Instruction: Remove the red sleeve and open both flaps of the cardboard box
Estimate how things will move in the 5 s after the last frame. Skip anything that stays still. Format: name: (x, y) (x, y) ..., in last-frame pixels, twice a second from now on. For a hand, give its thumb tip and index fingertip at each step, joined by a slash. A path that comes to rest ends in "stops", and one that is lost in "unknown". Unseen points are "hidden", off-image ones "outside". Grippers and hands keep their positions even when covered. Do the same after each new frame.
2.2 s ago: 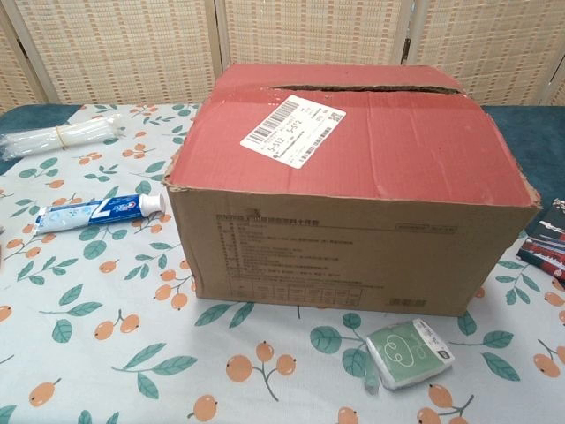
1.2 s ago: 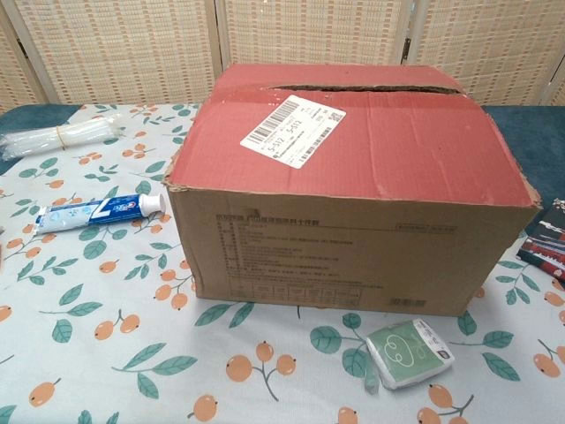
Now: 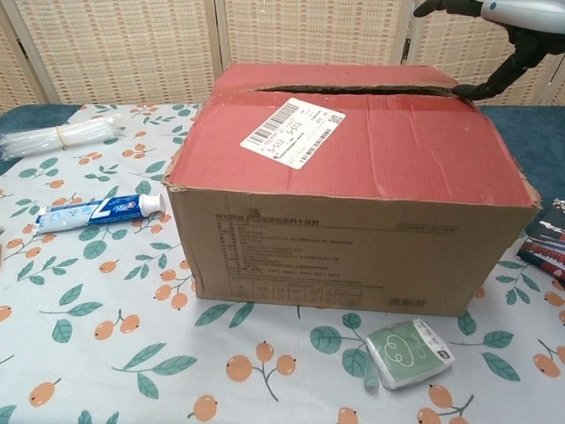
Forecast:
cardboard box with red flaps: (346, 188) (346, 188) (346, 184) (344, 163) (344, 174) (345, 189) (345, 189) (345, 189) (345, 189) (341, 192) (341, 192)
right robot hand: (453, 91)/(415, 13) (434, 103)/(397, 34) (422, 68)/(393, 0) (409, 19)/(384, 0) outside outside (434, 18)/(410, 3) (450, 27)/(409, 16) (467, 33)/(408, 29) (461, 41)/(400, 35) (465, 41)/(402, 33)

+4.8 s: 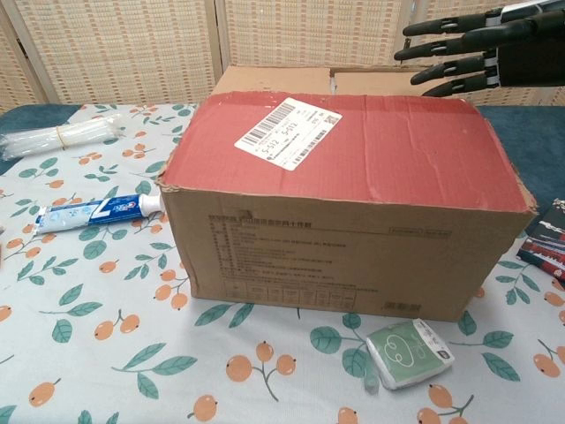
cardboard box with red flaps: (341, 192) (341, 192) (344, 179) (341, 161) (344, 156) (341, 157) (329, 177) (320, 258) (327, 249) stops
green tissue pack: (410, 354) (410, 354) (410, 354) (409, 359) (405, 369) (403, 375) (403, 375) hidden hidden hidden hidden
right robot hand: (463, 38)/(403, 31) (470, 45)/(401, 37) (481, 0)/(424, 0) (513, 0)/(455, 0) outside outside outside (460, 54)/(409, 5) (443, 22)/(382, 12) (347, 63)/(345, 70) (313, 101)/(325, 101)

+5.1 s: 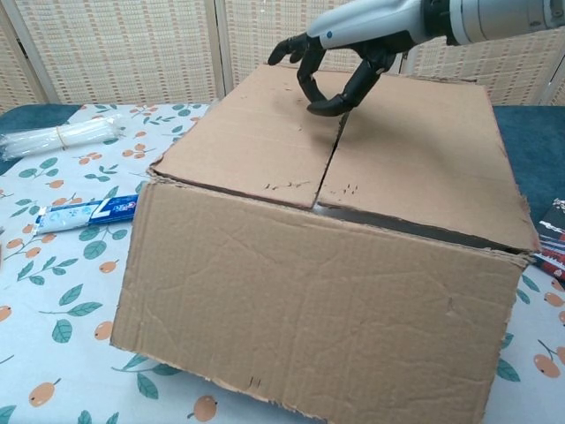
cardboard box with red flaps: (328, 249) (328, 249) (329, 249) (330, 246) (330, 245) (337, 240) (337, 244) (334, 250) stops
right robot hand: (309, 109)/(322, 106) (300, 124)/(317, 121) (323, 122)/(341, 118) (344, 88)/(362, 89) (390, 17)/(409, 38) outside outside outside outside outside outside
left robot hand: outside outside outside outside outside outside outside outside outside (90, 7)/(138, 54) (223, 35)/(252, 89)

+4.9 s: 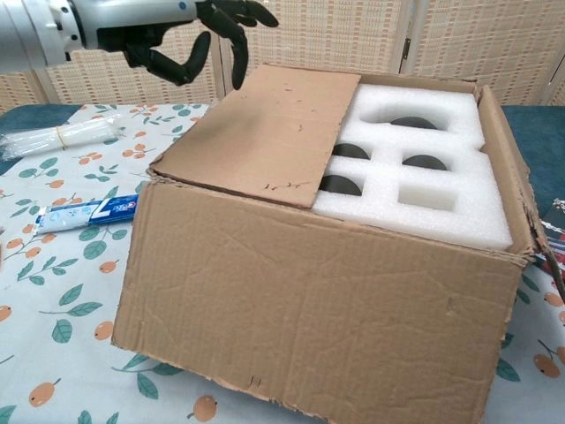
cardboard box with red flaps: (334, 250) (334, 250) (334, 250) (334, 250) (334, 250) (331, 248) (325, 243) (325, 244) (320, 236) (314, 230) (310, 230)
left robot hand: (206, 34)/(237, 87) (291, 41)/(313, 94) (329, 62)/(346, 112) (339, 84)/(350, 129) (335, 80)/(340, 127) (332, 58)/(333, 108) (325, 20)/(323, 72) (295, 0)/(301, 42) (260, 0)/(281, 17) (243, 0)/(264, 2) outside

